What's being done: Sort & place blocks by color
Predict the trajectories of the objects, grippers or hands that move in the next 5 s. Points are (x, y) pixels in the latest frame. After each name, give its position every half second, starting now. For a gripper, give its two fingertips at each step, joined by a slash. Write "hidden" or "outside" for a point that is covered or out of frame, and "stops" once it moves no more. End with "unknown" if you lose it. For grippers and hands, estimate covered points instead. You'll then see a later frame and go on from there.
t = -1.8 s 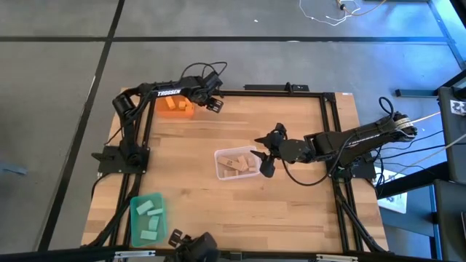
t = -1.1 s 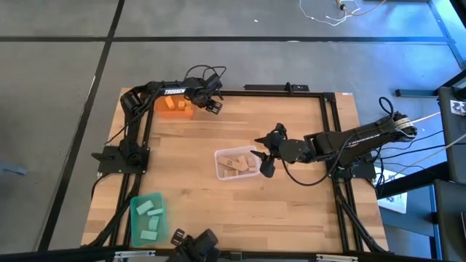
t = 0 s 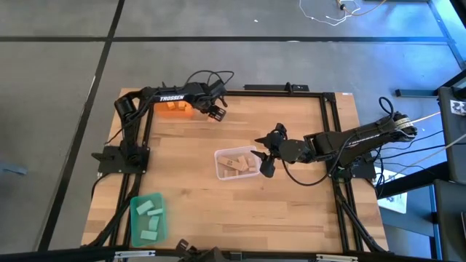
robot's left gripper: (207, 110)/(213, 113) (210, 113)/(216, 116) (210, 113)/(216, 116) (209, 115)/(215, 119) (209, 116)/(214, 119) (207, 115)/(211, 118) (194, 103)/(198, 106) (181, 98)/(185, 101) (177, 100)/(183, 103) (178, 97)/(183, 100) (190, 104)/(190, 104)
robot's right gripper: (251, 151)/(255, 141) (251, 151)/(255, 141) (251, 151)/(255, 141) (251, 151)/(255, 141) (251, 151)/(255, 141) (251, 151)/(255, 141) (252, 147)/(257, 137) (254, 144)/(259, 135) (254, 144)/(259, 135) (254, 145)/(259, 135) (259, 137)/(260, 136)

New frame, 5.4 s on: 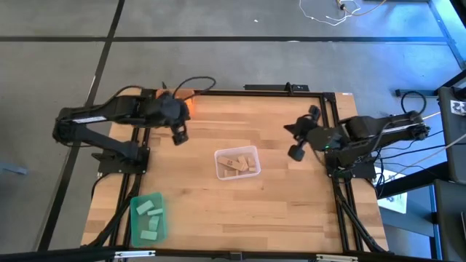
robot's left gripper: (190, 117)/(190, 117) (183, 133)/(183, 133) (177, 141)/(177, 141) (169, 139)/(169, 139) (175, 145)/(175, 145) (182, 153)/(182, 153) stops
robot's right gripper: (282, 128)/(282, 128) (293, 137)/(293, 137) (301, 145)/(301, 145) (310, 144)/(310, 144) (304, 152)/(304, 152) (296, 161)/(296, 161) (294, 158)/(294, 158) (293, 155)/(293, 155) (293, 160)/(293, 160) (294, 169)/(294, 169) (294, 169)/(294, 169)

